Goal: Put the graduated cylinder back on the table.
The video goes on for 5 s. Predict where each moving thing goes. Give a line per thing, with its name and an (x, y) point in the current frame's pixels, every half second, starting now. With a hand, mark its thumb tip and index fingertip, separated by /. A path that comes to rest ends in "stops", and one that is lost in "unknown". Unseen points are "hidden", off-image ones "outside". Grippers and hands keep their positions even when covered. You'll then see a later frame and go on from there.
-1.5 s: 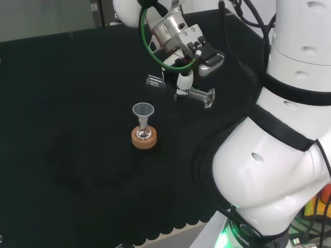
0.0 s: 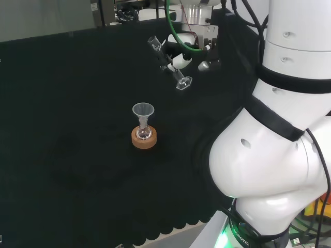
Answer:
white and black robot hand: (163, 68)/(162, 58) (165, 65)/(164, 56) (166, 62)/(166, 54) (165, 62)/(164, 56) (162, 65)/(161, 58) (161, 68)/(160, 61) (159, 70)/(158, 63) (160, 69)/(158, 61) (162, 68)/(159, 59) (165, 65)/(161, 52) (168, 58)/(165, 40)

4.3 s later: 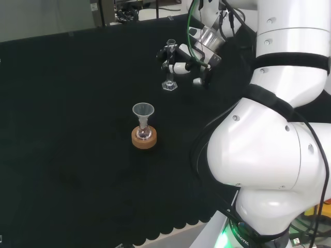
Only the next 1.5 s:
white and black robot hand: (163, 67)/(159, 57) (167, 61)/(163, 44) (171, 53)/(167, 31) (174, 42)/(171, 19)

